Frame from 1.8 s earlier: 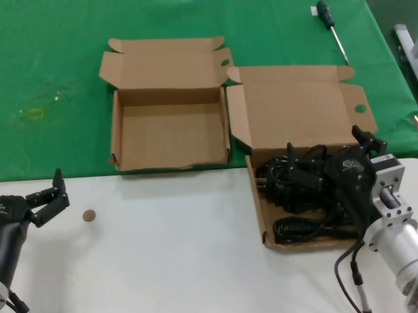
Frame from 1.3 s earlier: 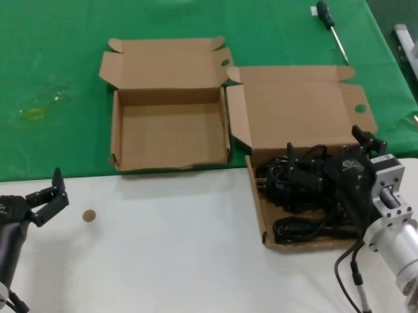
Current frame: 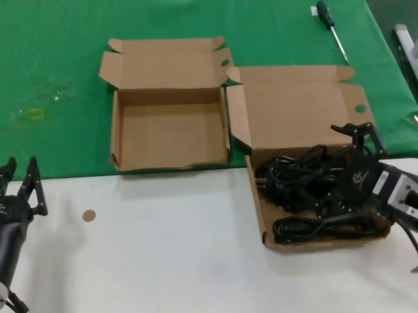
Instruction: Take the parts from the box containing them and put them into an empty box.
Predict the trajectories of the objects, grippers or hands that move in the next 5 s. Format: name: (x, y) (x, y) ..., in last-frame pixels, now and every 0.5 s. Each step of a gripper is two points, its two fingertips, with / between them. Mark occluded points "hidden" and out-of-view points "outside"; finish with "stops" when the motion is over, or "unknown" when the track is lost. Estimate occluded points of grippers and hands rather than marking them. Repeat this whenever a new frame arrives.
black bundled power cord: (303, 171) (303, 171) (303, 171) (303, 171) (304, 169) (308, 165) (309, 134) (268, 107) (210, 106) (181, 110) (174, 120)
robot's left gripper: (13, 164)/(36, 162) (21, 162)/(29, 162) stops
robot's right gripper: (303, 192)/(335, 130) (327, 201)/(331, 135) (324, 190)/(322, 131) (317, 188)/(314, 141) (311, 177)/(310, 152) (315, 171)/(314, 160) (322, 134)/(323, 124) (270, 114)/(271, 103) (209, 109)/(210, 99) (178, 120)/(178, 110) (174, 125)/(173, 116)

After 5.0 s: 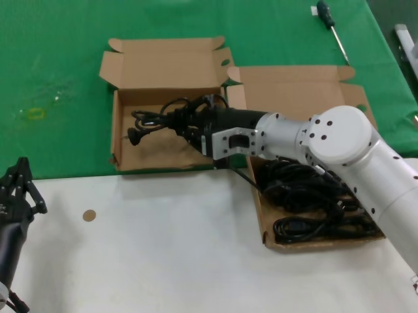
robot's left gripper: (22, 162)/(28, 162) (22, 162)/(28, 162) (22, 162)/(28, 162) (22, 162)/(28, 162) (21, 162)/(30, 162) (13, 164)/(36, 162) outside/(49, 165) outside/(57, 168) outside/(59, 170) stops
robot's right gripper: (174, 125)/(173, 116) (174, 121)/(173, 111) (172, 124)/(171, 106) (181, 130)/(180, 95) (186, 140)/(190, 85) (194, 145)/(215, 87) (210, 145)/(247, 94) (236, 145)/(286, 106) (270, 147)/(328, 121) (295, 149)/(357, 133) (295, 149)/(357, 133)

